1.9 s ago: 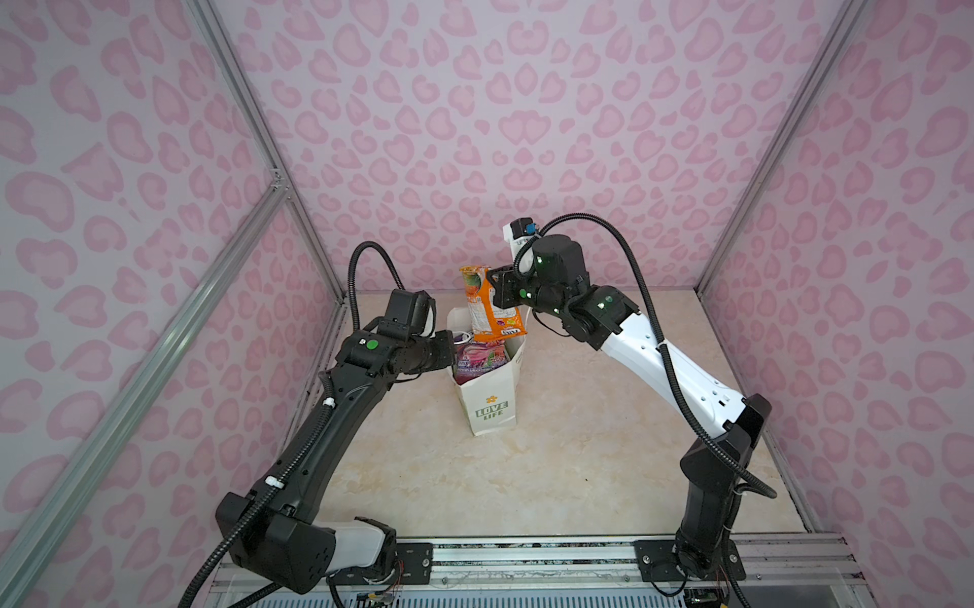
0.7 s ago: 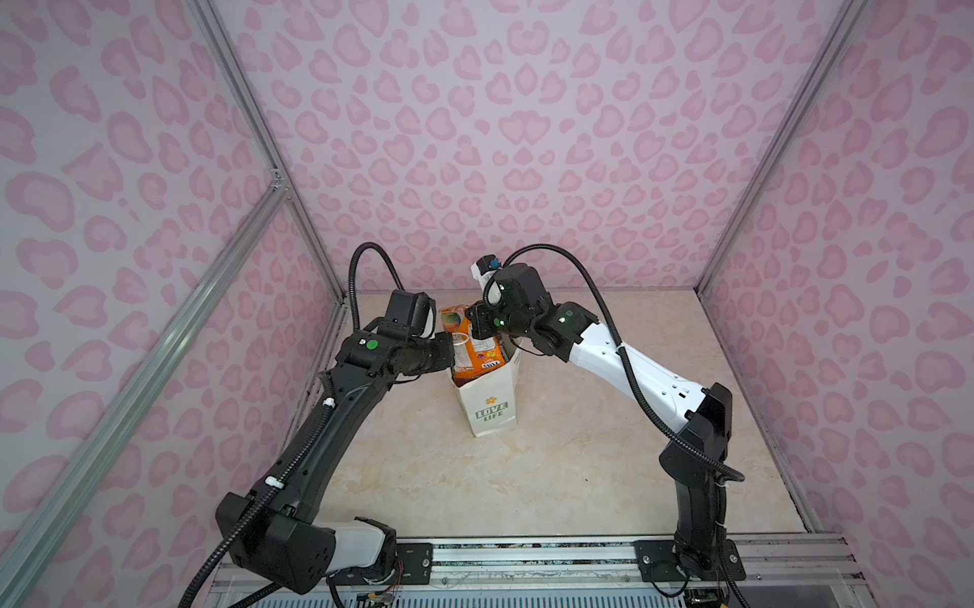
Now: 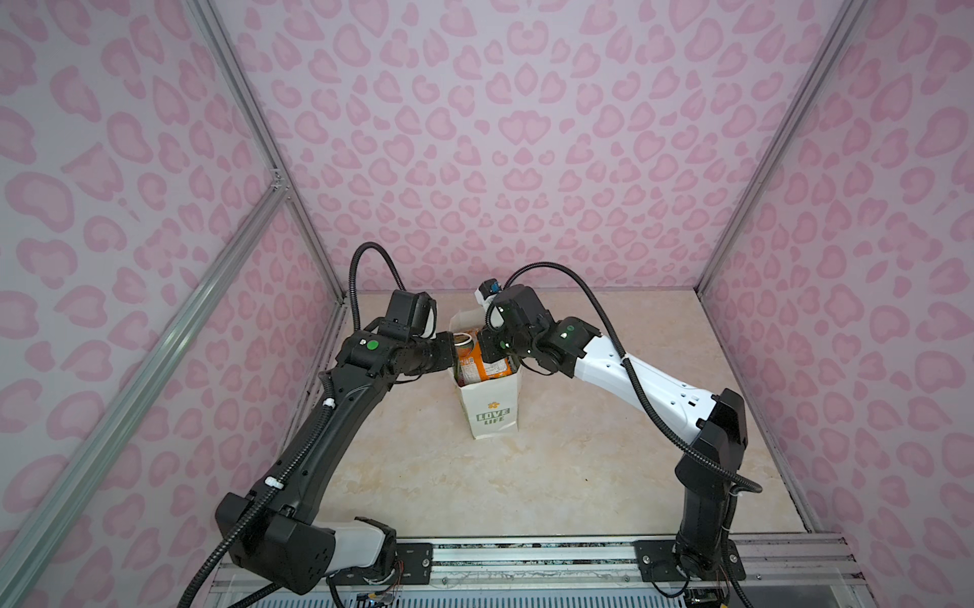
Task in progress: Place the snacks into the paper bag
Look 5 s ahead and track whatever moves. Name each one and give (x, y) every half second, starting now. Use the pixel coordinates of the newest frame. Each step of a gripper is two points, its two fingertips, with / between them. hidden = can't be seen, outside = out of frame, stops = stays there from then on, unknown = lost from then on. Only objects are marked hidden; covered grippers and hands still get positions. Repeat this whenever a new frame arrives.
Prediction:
white paper bag: (489, 374) (489, 374) (489, 374) (489, 372) (489, 371) (507, 372) (542, 375) (553, 380) (558, 385) (546, 408) (546, 397)
orange snack packet: (482, 360) (481, 363) (481, 363) (481, 359) (481, 359) (499, 360) (536, 362) (549, 365) (556, 370) (546, 385) (548, 378)
purple snack packet: hidden hidden hidden (498, 339) (498, 337) (514, 336) (561, 347) (572, 351) (573, 354) (552, 368) (556, 362)
robot's left gripper: (450, 354)/(451, 354) (449, 354)/(450, 354) (449, 354)/(450, 354) (450, 354)/(451, 354) (450, 354)/(451, 354) (471, 353)/(473, 353) (515, 345)/(517, 345) (516, 344)/(520, 343) (495, 352)/(535, 347) (478, 353)/(518, 353) (494, 346)/(534, 345)
robot's right gripper: (479, 336)/(480, 336) (481, 338)/(483, 338) (471, 333)/(495, 324) (501, 305)/(537, 291) (523, 314)/(541, 308) (543, 308)/(545, 307) (594, 327)/(595, 327) (596, 334)/(597, 334) stops

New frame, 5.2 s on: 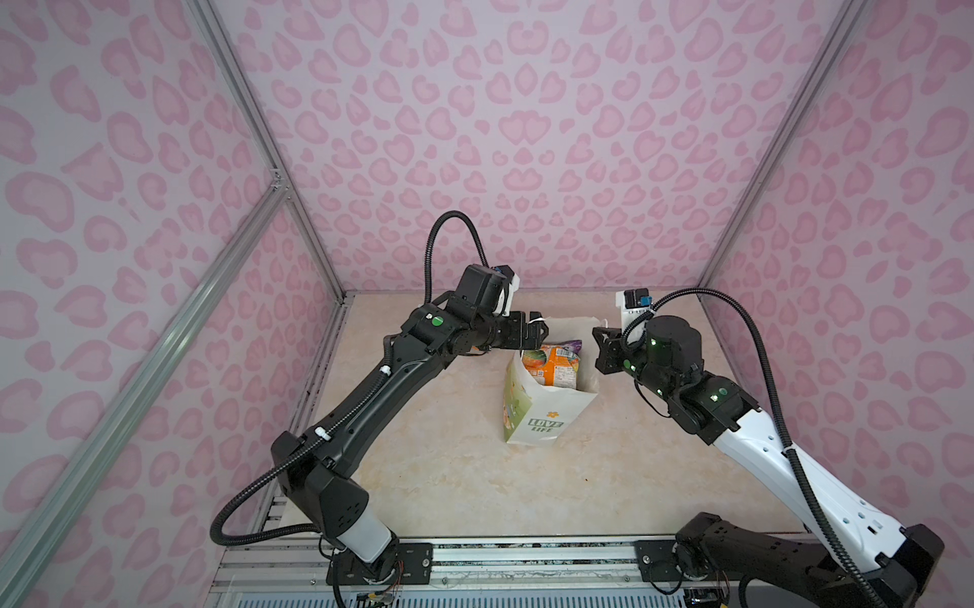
multicoloured Fox's candy packet: hidden hidden hidden hidden hidden hidden (484, 330) (484, 330) (484, 329) (484, 323) (472, 314)
robot's left gripper: (509, 331)/(548, 331) (509, 331)/(547, 328) (505, 343)/(541, 335) (505, 357)/(541, 353) (518, 345)/(554, 348) (474, 313)/(511, 310) (449, 347)/(471, 322) (469, 356)/(481, 330) (479, 346)/(486, 326) (483, 338)/(485, 333) (472, 319)/(474, 315)

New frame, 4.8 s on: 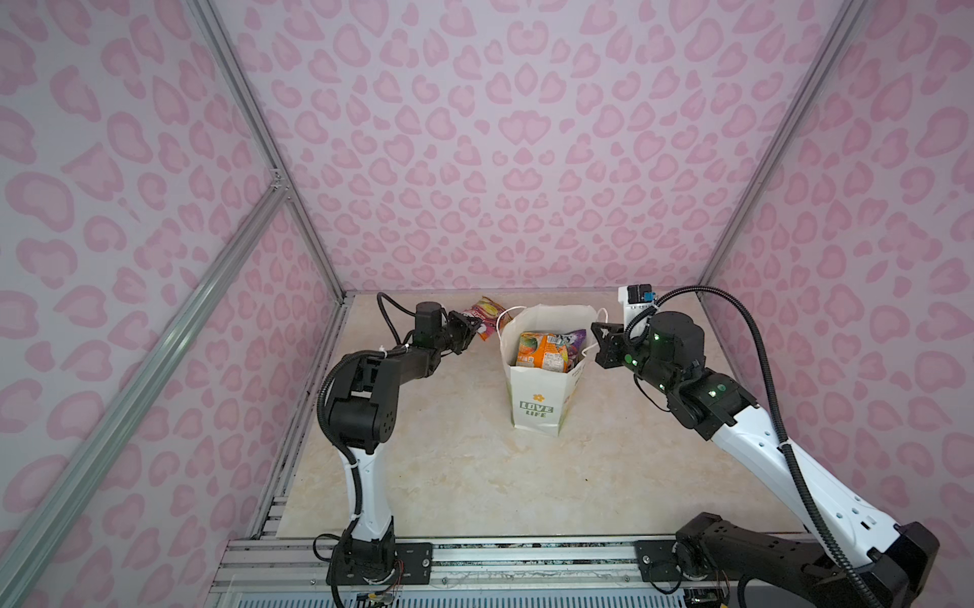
multicoloured Fox's candy packet: (484, 318) (455, 309) (456, 286) (510, 275) (553, 297) (565, 331) (568, 346) stops
robot's left gripper: (480, 324)/(481, 320) (454, 310)/(457, 306) (435, 302)/(440, 299) (510, 276)/(516, 276) (551, 302)/(558, 303) (557, 333)/(563, 334) (557, 346)/(563, 347) (550, 352)/(564, 356) (536, 326)/(576, 334) (478, 313)/(523, 316) (502, 312)/(515, 313)

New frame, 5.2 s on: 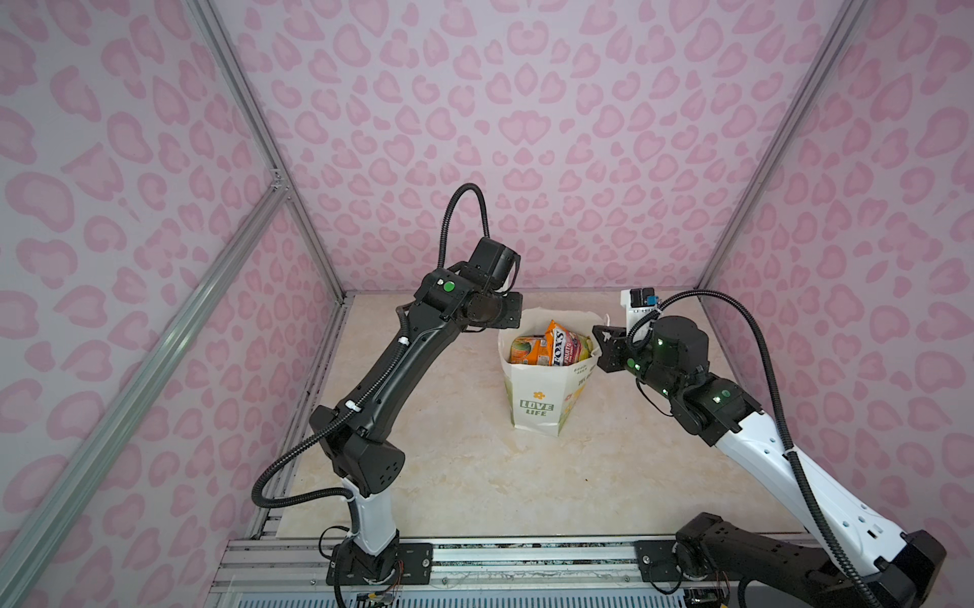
orange snack packet: (534, 357) (524, 361) (515, 365) stops
multicoloured Fox's candy packet: (568, 347) (555, 349) (543, 351) stops
robot's left gripper: (508, 314)/(509, 314) (500, 302)/(501, 302) (485, 322)/(486, 322) (492, 312)/(493, 312) (491, 317)/(492, 317) (488, 317)/(501, 315) (471, 321)/(512, 314) (410, 335)/(453, 322) (356, 388)/(393, 363) (339, 387)/(375, 366) (354, 385)/(392, 372)
robot's right gripper: (593, 329)/(594, 329) (581, 316)/(582, 316) (563, 313)/(564, 313) (574, 324)/(575, 324) (577, 328)/(578, 328) (574, 326)/(581, 325) (566, 326)/(596, 324) (601, 317)/(638, 318) (653, 335)/(692, 352) (658, 365)/(697, 381) (659, 364)/(700, 375)

